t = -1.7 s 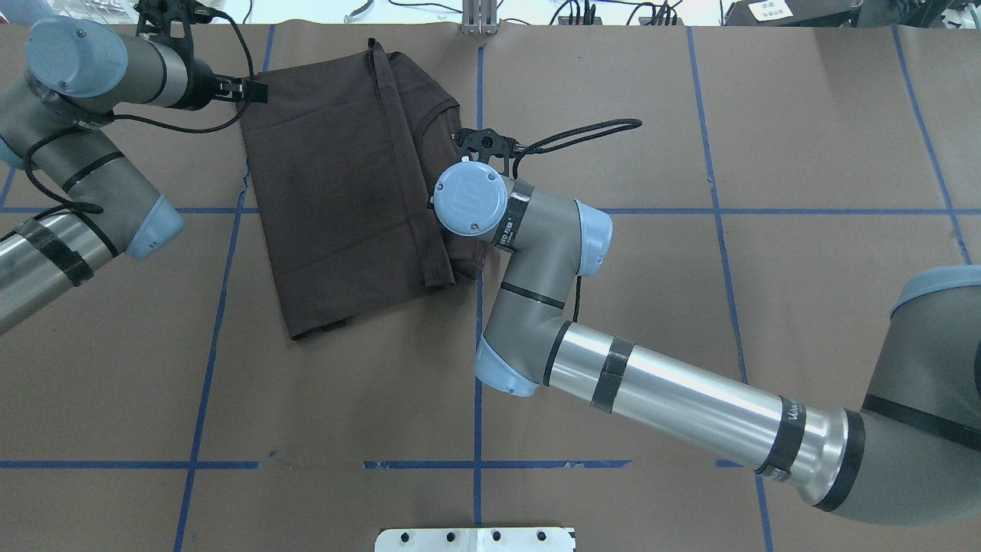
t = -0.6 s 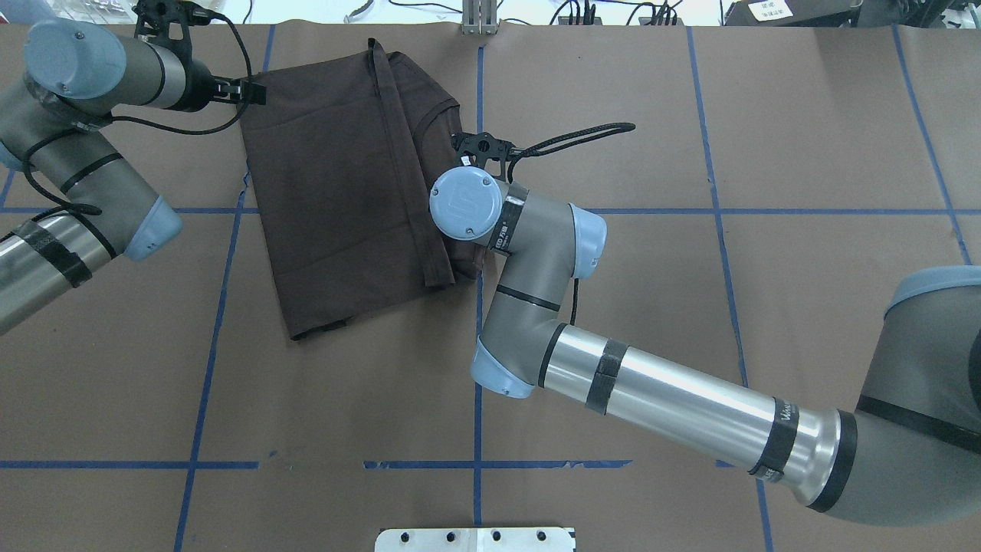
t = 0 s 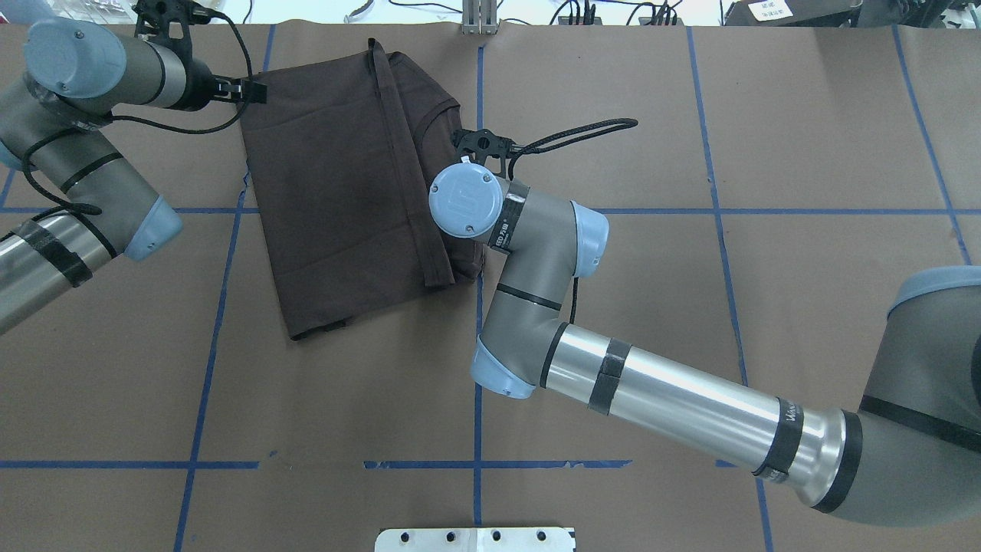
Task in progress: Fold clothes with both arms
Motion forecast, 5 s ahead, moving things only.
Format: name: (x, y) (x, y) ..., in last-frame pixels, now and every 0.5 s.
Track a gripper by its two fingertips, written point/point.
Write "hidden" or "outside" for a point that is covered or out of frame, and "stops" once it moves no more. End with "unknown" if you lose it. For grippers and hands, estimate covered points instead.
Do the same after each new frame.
dark brown T-shirt: (363, 187) (421, 236) (461, 270) (477, 284) stops
robot's right gripper: (477, 214)/(478, 214) (520, 276)/(521, 276) (577, 344)/(577, 344) (580, 353)/(598, 354) (523, 386)/(581, 374) (507, 403)/(563, 380) (506, 422)/(557, 395) (513, 418)/(547, 399) (518, 407)/(535, 397) (527, 401)/(528, 400) (547, 399)/(548, 399)

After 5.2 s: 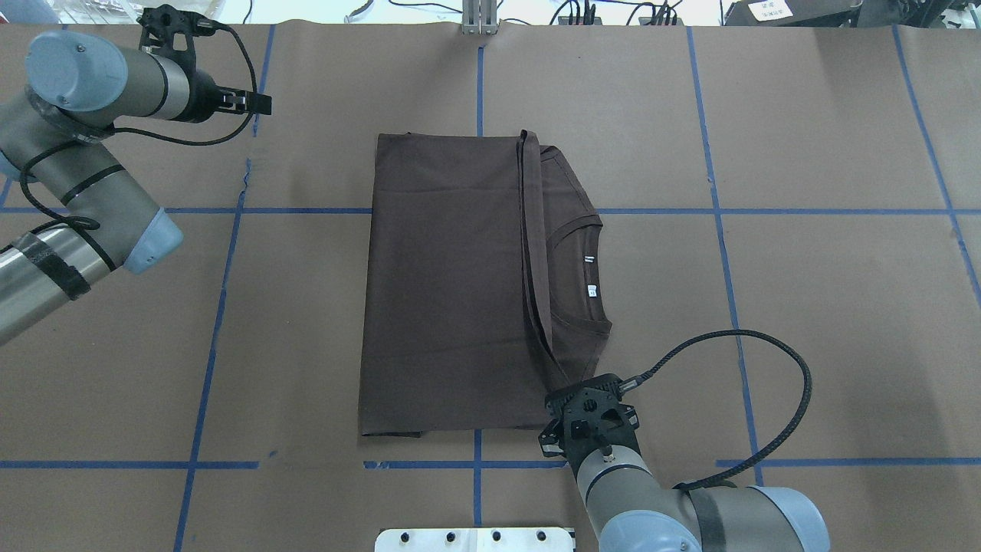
robot's left gripper: (219, 102)/(270, 109) (220, 102)/(270, 109) (225, 100)/(276, 106) (253, 162)/(302, 164) (295, 294)/(344, 283) (348, 393)/(377, 377) (376, 430)/(401, 415) (378, 441)/(403, 426) (375, 443)/(400, 429) (376, 445)/(401, 431) (388, 440)/(396, 435)
robot's right gripper: (571, 402)/(572, 402) (590, 415)/(594, 414) (562, 397)/(606, 389) (546, 359)/(608, 364) (550, 335)/(608, 349) (553, 326)/(611, 342) stops

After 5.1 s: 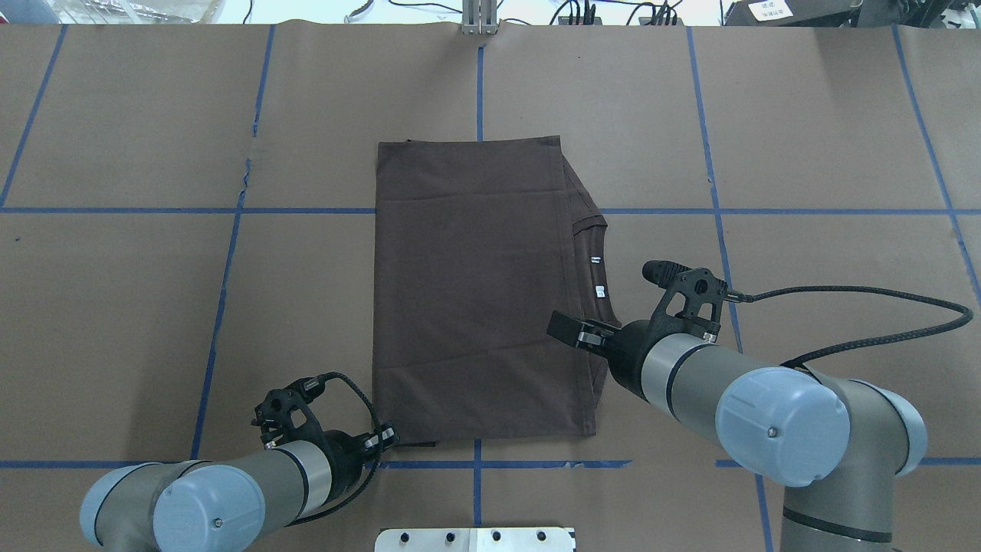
dark brown T-shirt: (487, 291) (487, 291) (487, 291) (488, 291) (489, 292) (491, 292) (492, 293) (489, 301) (485, 314) (480, 358) (479, 342)
robot's left gripper: (390, 439)/(394, 437) (394, 438)/(395, 437) (398, 438)/(399, 437) (401, 438)/(402, 437) (401, 438)/(402, 437) (402, 438)/(403, 437) (402, 438)/(403, 437) (404, 437)/(405, 437) (407, 449)/(408, 449) (392, 468)/(393, 467) (378, 383)/(379, 382)
robot's right gripper: (557, 319)/(614, 336) (557, 322)/(612, 341) (557, 343)/(610, 366) (557, 388)/(601, 406) (562, 397)/(602, 412) (562, 398)/(597, 412) (566, 398)/(586, 407) (569, 398)/(572, 400) (567, 396)/(571, 398) (577, 422)/(581, 424) (557, 360)/(561, 361)

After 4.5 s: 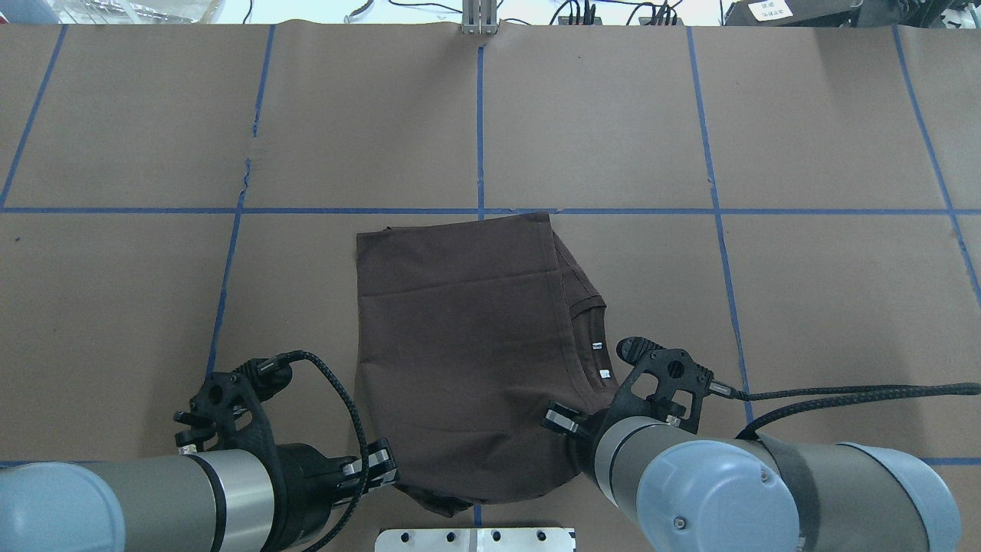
dark brown T-shirt: (480, 360) (479, 342) (479, 323) (478, 304) stops
robot's left gripper: (392, 467)/(393, 466) (377, 378)/(379, 377) (377, 295)/(378, 294) (372, 256)/(373, 256) (368, 253)/(369, 253) (363, 251)/(375, 248) (328, 238)/(381, 232) (325, 236)/(381, 230) (324, 236)/(380, 229) (324, 237)/(379, 230) (330, 242)/(386, 236)
robot's right gripper: (577, 422)/(581, 424) (556, 356)/(560, 358) (542, 297)/(546, 299) (530, 266)/(533, 268) (531, 251)/(534, 253) (518, 245)/(544, 255) (473, 263)/(529, 275) (460, 306)/(516, 306) (472, 276)/(526, 274) (490, 208)/(542, 209) (495, 133)/(549, 140)

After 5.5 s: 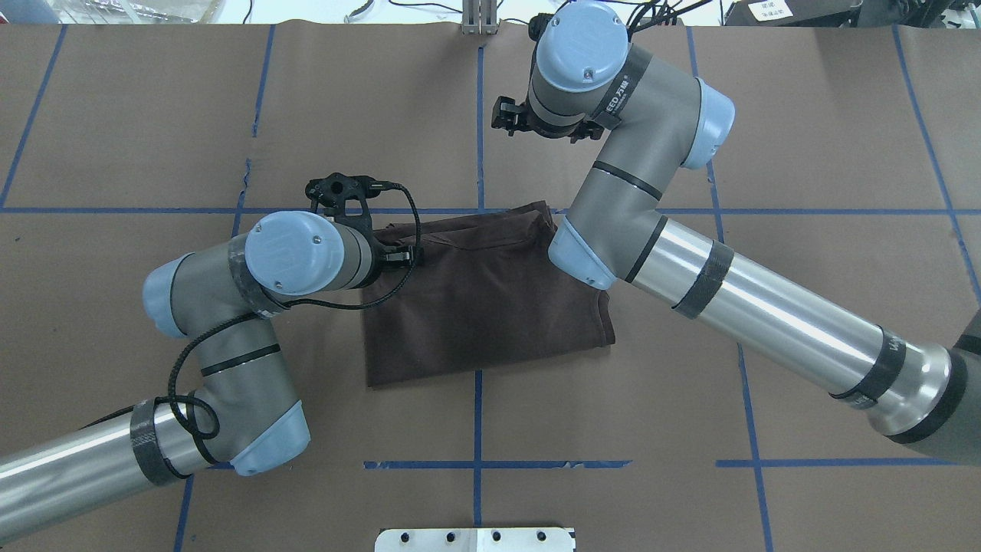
robot's left gripper: (353, 263)/(408, 259) (361, 261)/(416, 259) (327, 217)/(381, 215) (320, 188)/(374, 188) (332, 194)/(389, 193) (329, 229)/(383, 227) (323, 234)/(376, 235) (287, 198)/(341, 206) (244, 162)/(301, 175) (26, 141)/(93, 171) outside
robot's right gripper: (513, 131)/(570, 137) (519, 134)/(575, 140) (519, 134)/(576, 140) (519, 133)/(576, 139) (577, 134)/(636, 138) (613, 130)/(676, 131) (618, 131)/(681, 132) (621, 133)/(684, 134) (656, 131)/(718, 128) (878, 139)/(939, 123) outside

